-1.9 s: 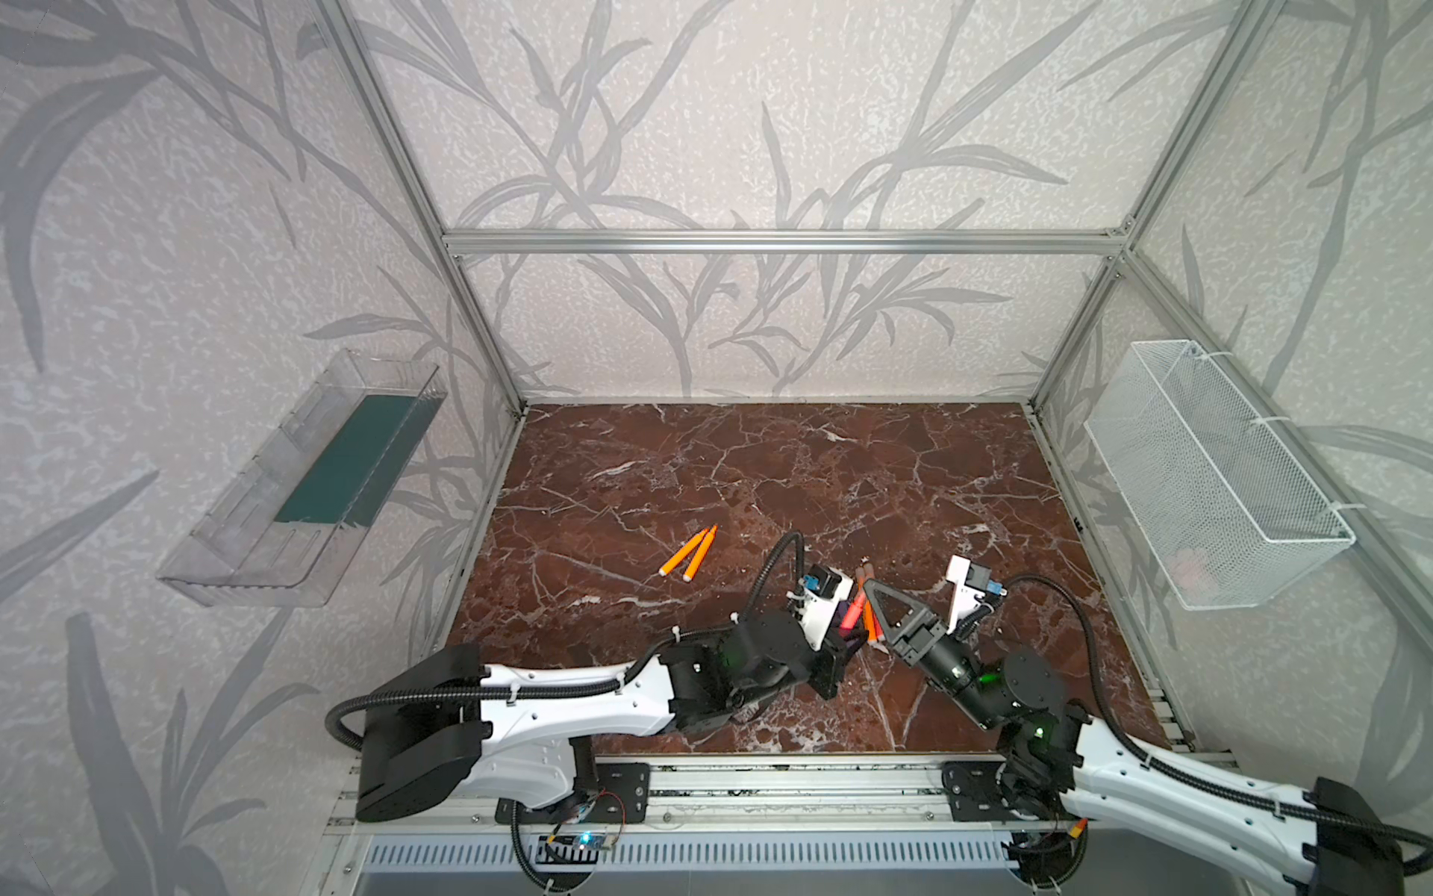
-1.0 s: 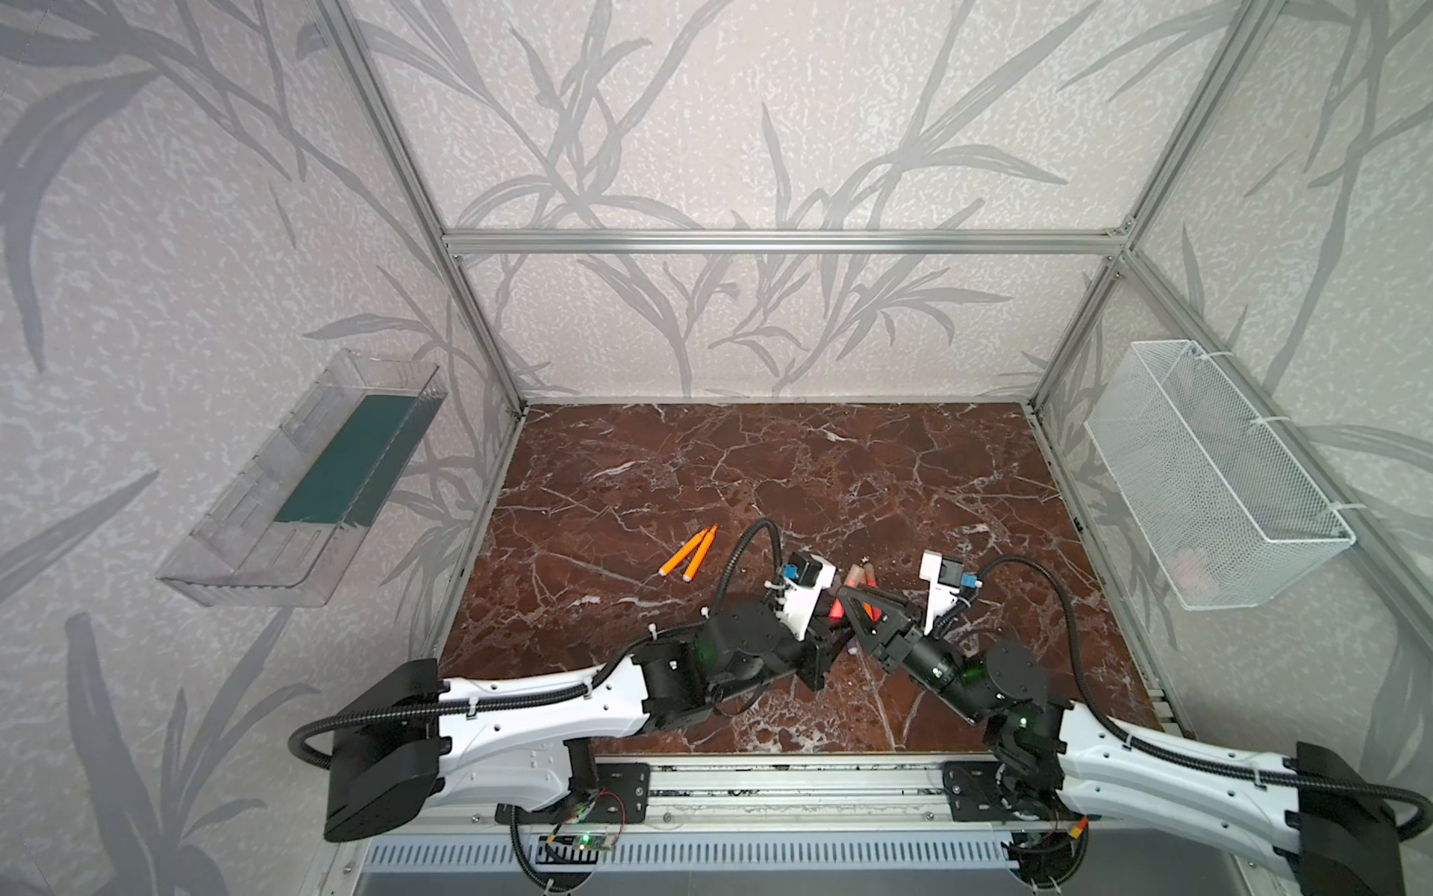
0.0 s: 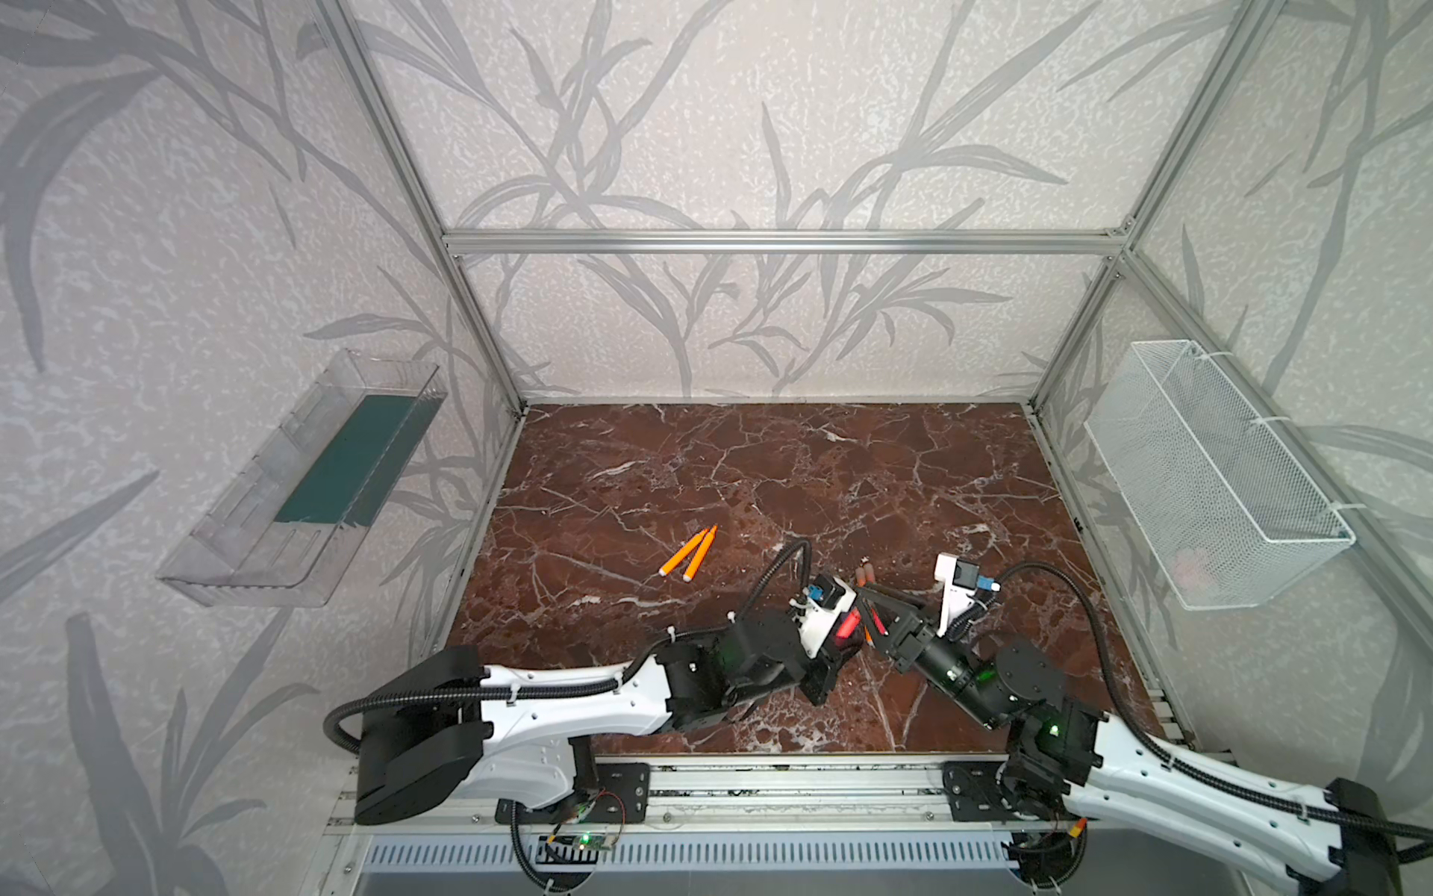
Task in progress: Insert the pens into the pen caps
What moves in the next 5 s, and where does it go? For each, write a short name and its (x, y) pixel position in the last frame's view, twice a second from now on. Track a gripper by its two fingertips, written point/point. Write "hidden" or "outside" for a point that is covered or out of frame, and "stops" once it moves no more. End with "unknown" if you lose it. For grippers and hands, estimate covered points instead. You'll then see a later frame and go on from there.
pink pen: (849, 620) (851, 625) (852, 625) (852, 624) (846, 622) (833, 621) hidden (817, 620) (808, 626) (820, 634) (843, 642)
left gripper: (858, 638)/(835, 629) (860, 643)/(837, 632) (860, 643)/(837, 632) (859, 643)/(837, 632) (851, 642)/(830, 631) (836, 641)/(817, 628) (822, 642)/(806, 627) (820, 646)/(800, 629) (807, 649)/(790, 633) (822, 659)/(802, 641) (842, 668)/(823, 643)
right gripper: (873, 589)/(860, 600) (873, 587)/(860, 600) (872, 584)/(860, 599) (872, 577)/(859, 594) (864, 574)/(851, 592) (848, 575)/(836, 595) (839, 576)/(828, 596) (832, 581)/(821, 603) (823, 588)/(812, 616) (841, 598)/(829, 624) (858, 620)/(843, 643)

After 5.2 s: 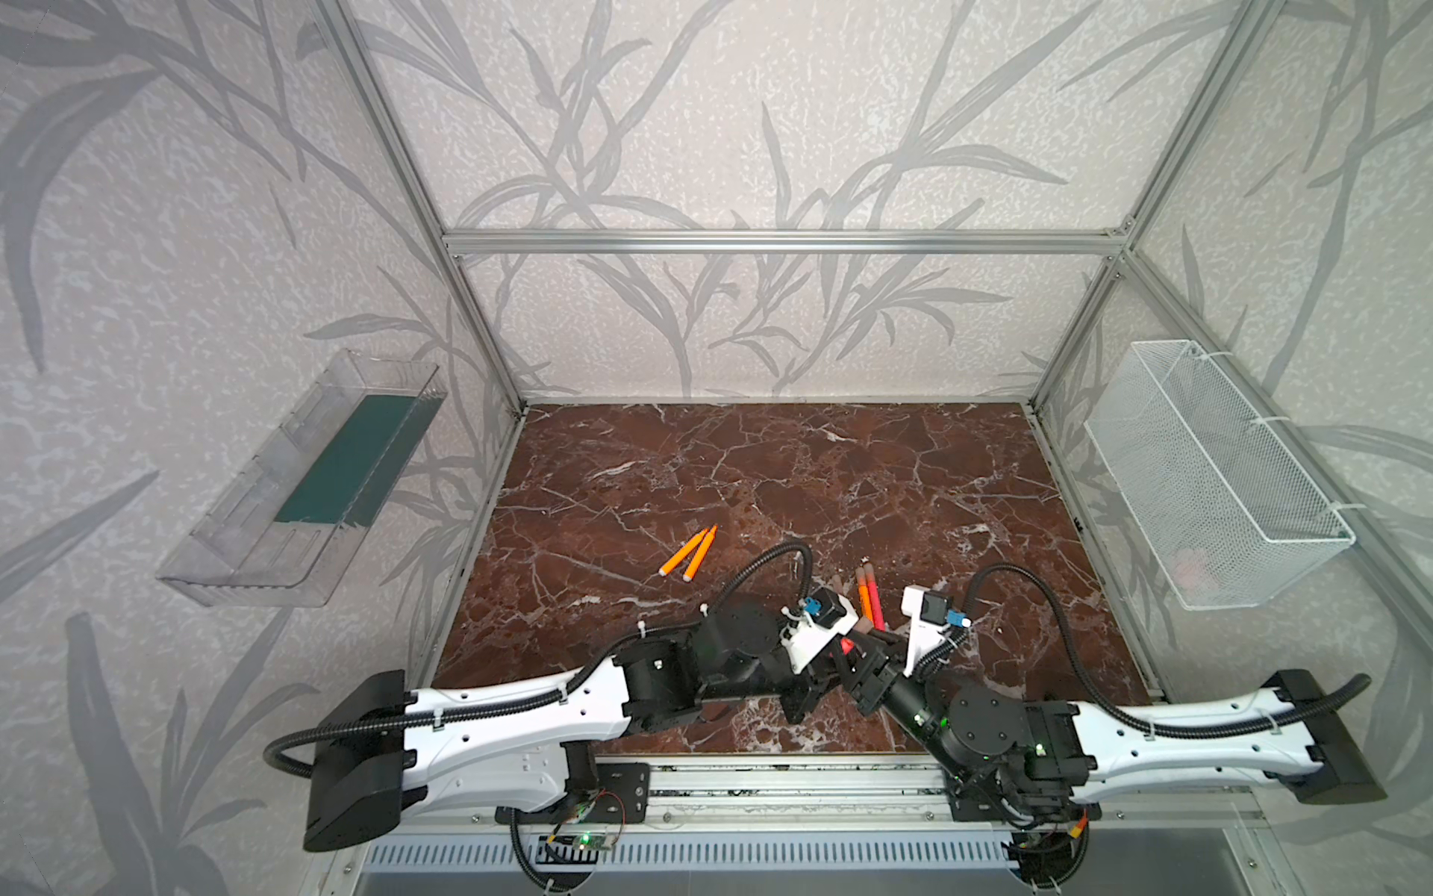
pink pen: (853, 643) (868, 642) (871, 639) (841, 635) (825, 634) (831, 636) stops
orange pen: (699, 553) (699, 553) (699, 553) (699, 553) (699, 553) (699, 553) (699, 553) hidden hidden hidden (725, 533)
translucent pink pen cap: hidden hidden (893, 605) hidden hidden hidden hidden (828, 605) stops
left gripper: (849, 668)/(831, 641) (813, 646)/(787, 627) (764, 621)/(732, 611) (718, 607)/(685, 602) (708, 606)/(677, 601) (711, 589)/(682, 583) (714, 571)/(687, 565) (723, 556)/(696, 547) (717, 557)/(696, 548) (713, 558)/(696, 549) (724, 556)/(708, 550)
right gripper: (862, 632)/(846, 652) (883, 623)/(866, 634) (888, 613)/(870, 617) (848, 607)/(829, 612) (827, 607)/(807, 614) (833, 609)/(811, 615) (839, 611)/(814, 616) (858, 607)/(833, 609) (859, 604)/(836, 606) (863, 601)/(841, 604) (871, 603)/(848, 605)

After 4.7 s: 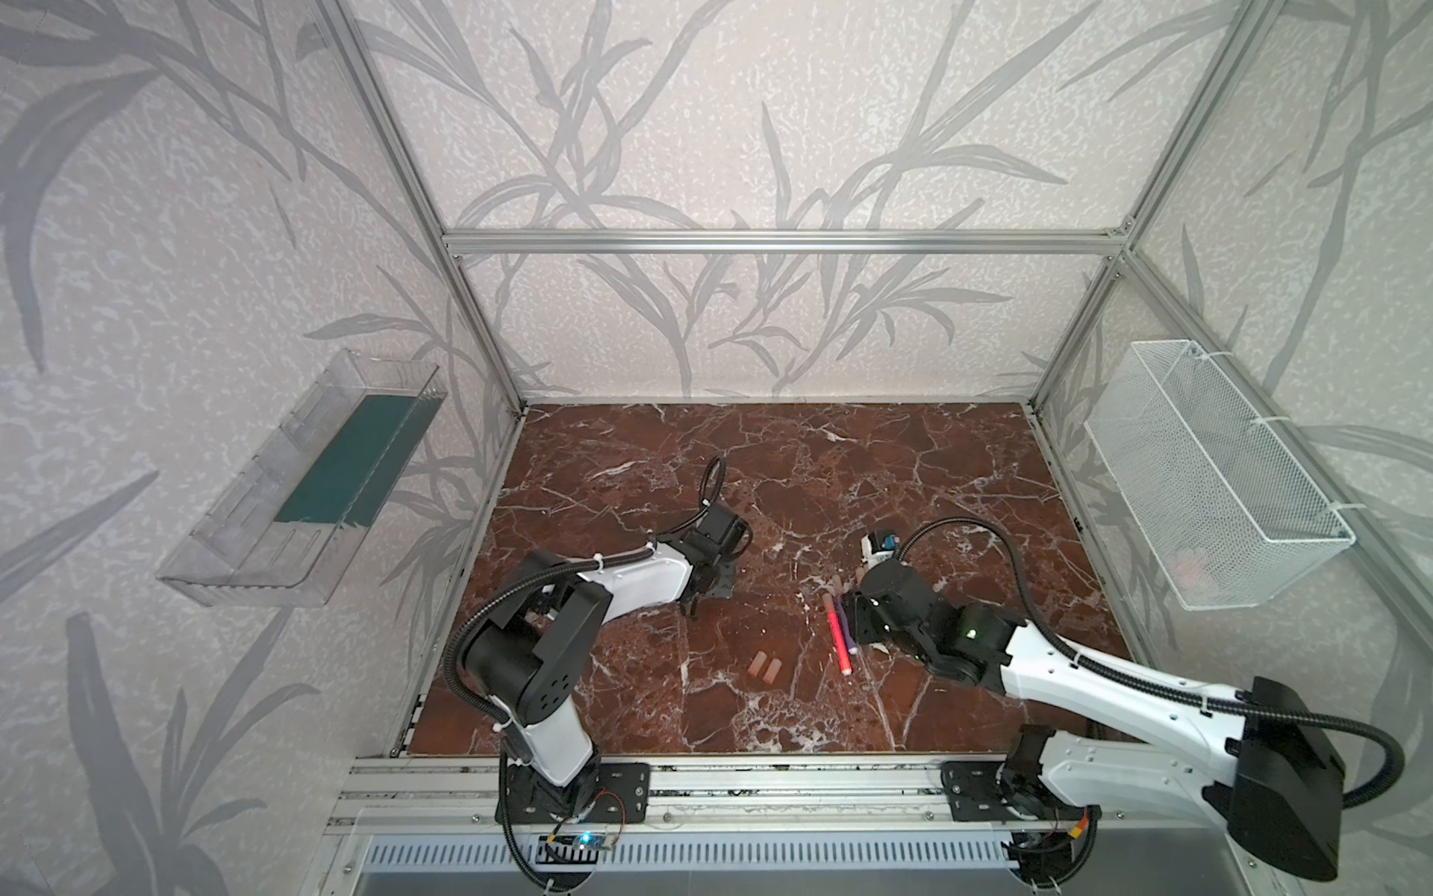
orange pen: hidden (725, 533) (806, 549) (833, 578) (857, 602) (878, 616) (872, 619) (859, 621) (846, 614) (790, 572) (723, 544)
left gripper: (712, 558)/(696, 549) (732, 556)/(716, 551) (804, 582)/(788, 573) (826, 609)/(811, 599) (846, 630)/(831, 618) (862, 643)/(849, 629) (859, 645)/(845, 631) (855, 643)/(840, 629) (845, 635)/(829, 622) (792, 594)/(776, 586) (730, 563)/(713, 559)
right gripper: (867, 600)/(844, 603) (873, 605)/(851, 607) (871, 607)/(846, 609) (884, 596)/(865, 602) (890, 589)/(874, 602) (887, 589)/(871, 612) (885, 584)/(869, 603) (876, 594)/(858, 619) (869, 603)/(849, 625) (858, 593)/(837, 603) (814, 633)/(794, 636)

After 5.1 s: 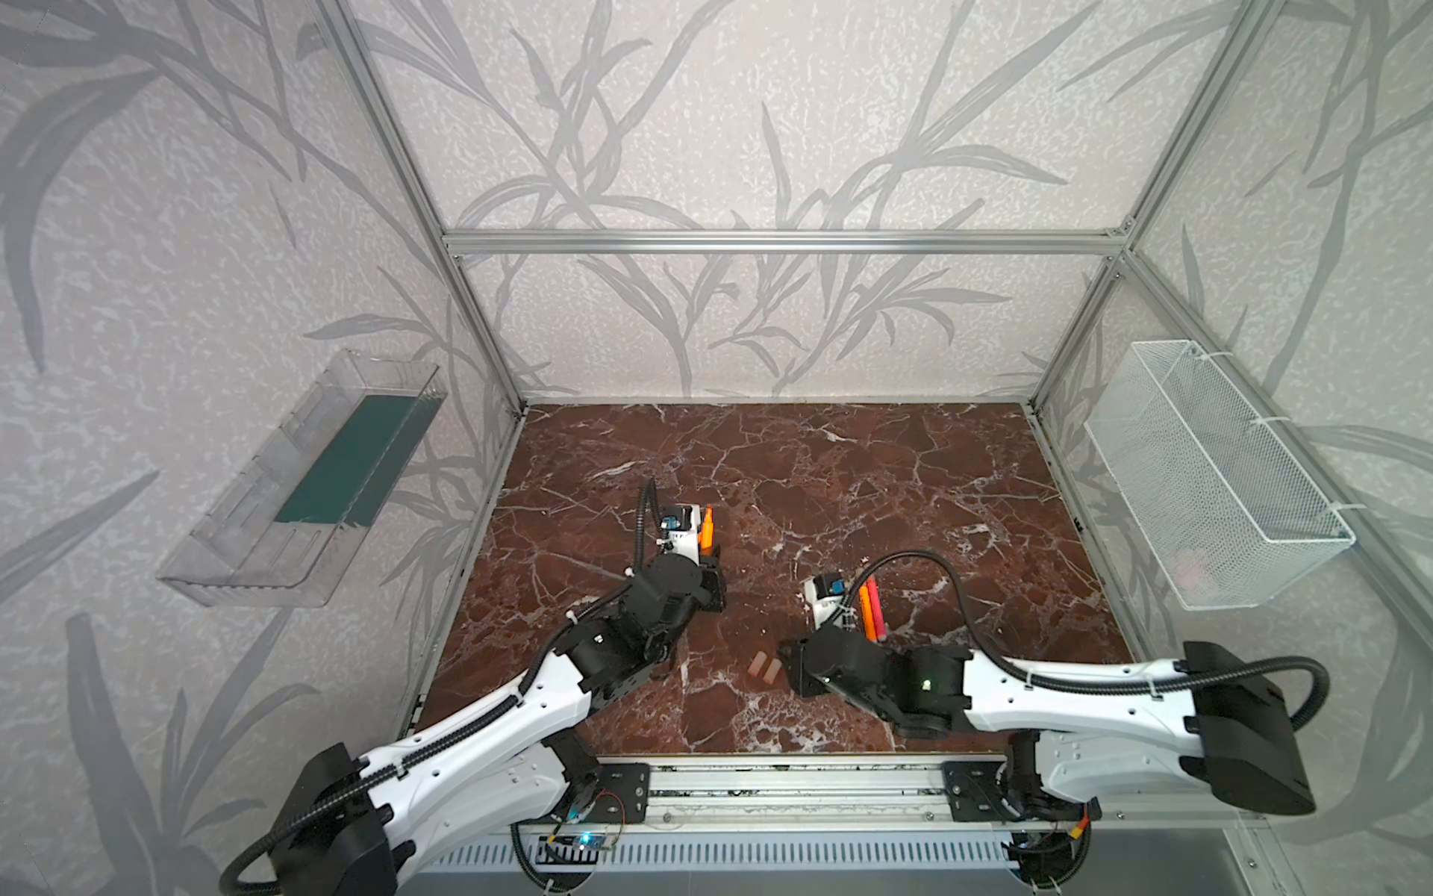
orange pen: (708, 540) (703, 538) (703, 538) (703, 538) (703, 538) (703, 538) (703, 538) (706, 539) (740, 577) (793, 634) (835, 675)
translucent pen cap: (773, 670) hidden hidden hidden hidden hidden hidden hidden (882, 614) stops
left gripper: (716, 558)/(699, 556) (714, 556)/(696, 553) (714, 556)/(696, 553) (714, 556)/(696, 553) (714, 556)/(696, 553) (714, 556)/(696, 553) (714, 556)/(696, 553) (716, 557)/(698, 555) (749, 595)/(729, 592) (801, 651)/(781, 644) (842, 691)/(821, 680)
right gripper: (802, 647)/(781, 650) (790, 661)/(768, 665) (781, 665)/(759, 663) (781, 668)/(759, 663) (781, 669)/(760, 664) (779, 670)/(761, 664) (777, 663)/(761, 659) (810, 650)/(794, 648) (866, 615)/(853, 622) (887, 599)/(876, 611) (880, 601)/(869, 614)

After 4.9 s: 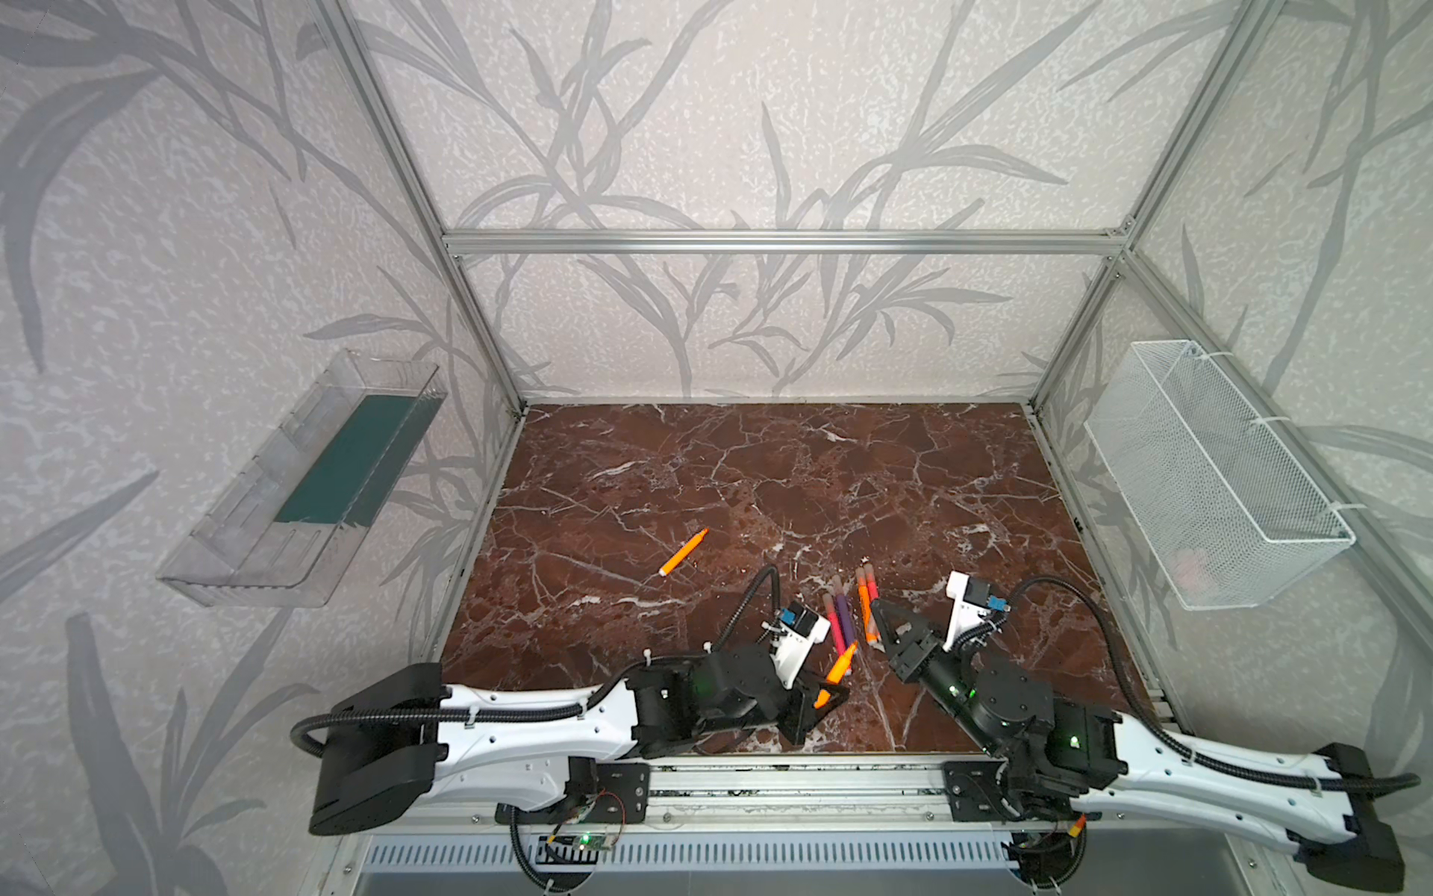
orange pen: (835, 676) (835, 670) (835, 665) (835, 664) (834, 659) (830, 648) (825, 638) (824, 633) (835, 648) (835, 647) (828, 636)
translucent pen cap: (873, 616) (865, 618) (858, 620) (858, 616) (852, 617) (845, 610) (838, 603) (836, 601) (851, 618) (853, 619) (846, 608)
left gripper: (842, 692)/(822, 681) (842, 687)/(820, 677) (842, 683)/(820, 674) (841, 682)/(820, 673) (839, 677)/(819, 668) (835, 667)/(814, 658) (831, 657)/(810, 648) (831, 652)/(808, 643) (842, 665)/(820, 654) (842, 663)/(820, 653) (835, 653)/(812, 643)
right gripper: (882, 600)/(871, 614) (873, 603)/(862, 615) (867, 603)/(856, 615) (868, 596)/(858, 609) (859, 596)/(850, 609) (867, 594)/(856, 606) (876, 593)/(862, 603) (879, 591)/(863, 601) (862, 590)/(848, 602) (854, 584)/(841, 598) (852, 576)/(839, 591)

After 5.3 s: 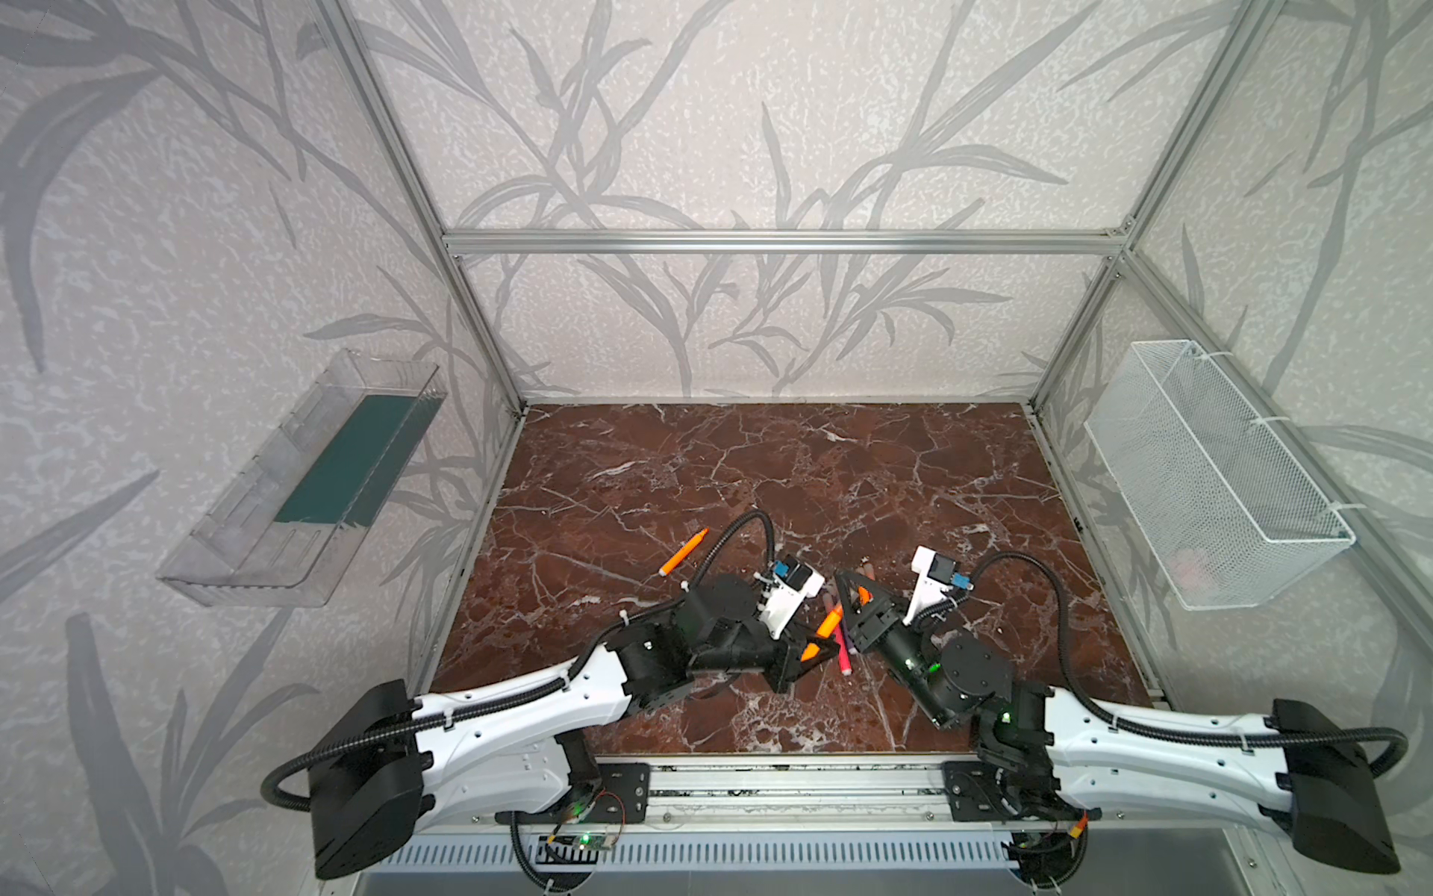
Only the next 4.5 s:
orange pen: (824, 629) (805, 608) (795, 615) (791, 618) (799, 622) (812, 637) (815, 643) (834, 639) (808, 645) (814, 641)
left gripper: (831, 647)/(808, 638) (808, 631)/(789, 617) (802, 634)/(782, 622) (795, 638)/(777, 625) (803, 638)/(783, 627) (816, 649)/(798, 638) (817, 658)/(795, 643) (723, 585)/(688, 580) (681, 580)/(649, 576) (676, 576)/(643, 571)
right gripper: (851, 571)/(837, 587) (824, 559)/(814, 581) (811, 556)/(804, 580) (808, 566)/(800, 593) (823, 594)/(803, 612) (834, 617)/(814, 633) (837, 620)/(817, 636) (846, 614)/(828, 619) (811, 614)/(793, 618) (817, 614)/(795, 620)

